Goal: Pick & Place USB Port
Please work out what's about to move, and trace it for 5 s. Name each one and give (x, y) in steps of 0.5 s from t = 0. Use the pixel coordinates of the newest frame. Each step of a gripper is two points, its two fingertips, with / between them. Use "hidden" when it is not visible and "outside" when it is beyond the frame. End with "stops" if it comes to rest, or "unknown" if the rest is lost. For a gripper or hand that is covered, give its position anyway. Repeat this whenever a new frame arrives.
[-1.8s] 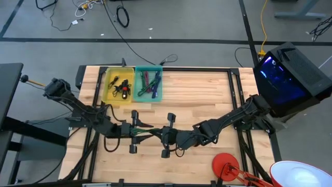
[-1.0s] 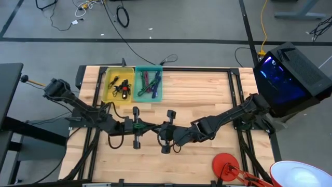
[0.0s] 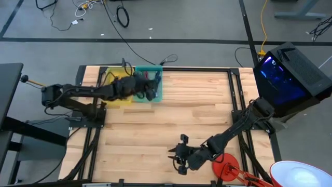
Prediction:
robot's left gripper: (156, 82)/(157, 83) (146, 74)/(146, 74) (149, 76)/(149, 76) (151, 73)/(153, 75) (159, 85)/(160, 87) (139, 91)/(138, 95) (129, 104)/(128, 108) (129, 108)/(128, 112) (129, 111)/(127, 115) (128, 115)/(126, 118) (122, 129)/(119, 132)
robot's right gripper: (168, 157)/(168, 151) (165, 150)/(165, 145) (167, 144)/(168, 140) (168, 142)/(169, 138) (167, 137)/(168, 133) (170, 110)/(171, 105) (192, 100)/(193, 97) (197, 97)/(199, 95) (196, 100)/(197, 98) (203, 94)/(204, 92) (218, 87)/(217, 85)

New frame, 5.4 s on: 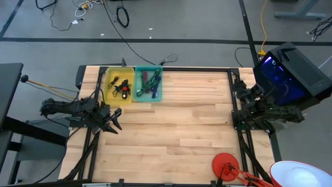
robot's left gripper: (122, 130)/(118, 133) (122, 130)/(118, 133) (122, 130)/(118, 133) (122, 130)/(118, 133) (122, 130)/(118, 133) (123, 128)/(119, 132) (127, 113)/(125, 118) stops
robot's right gripper: (234, 82)/(233, 80) (241, 80)/(240, 78) (232, 86)/(232, 83) (209, 108)/(209, 105) (208, 110)/(208, 108) stops

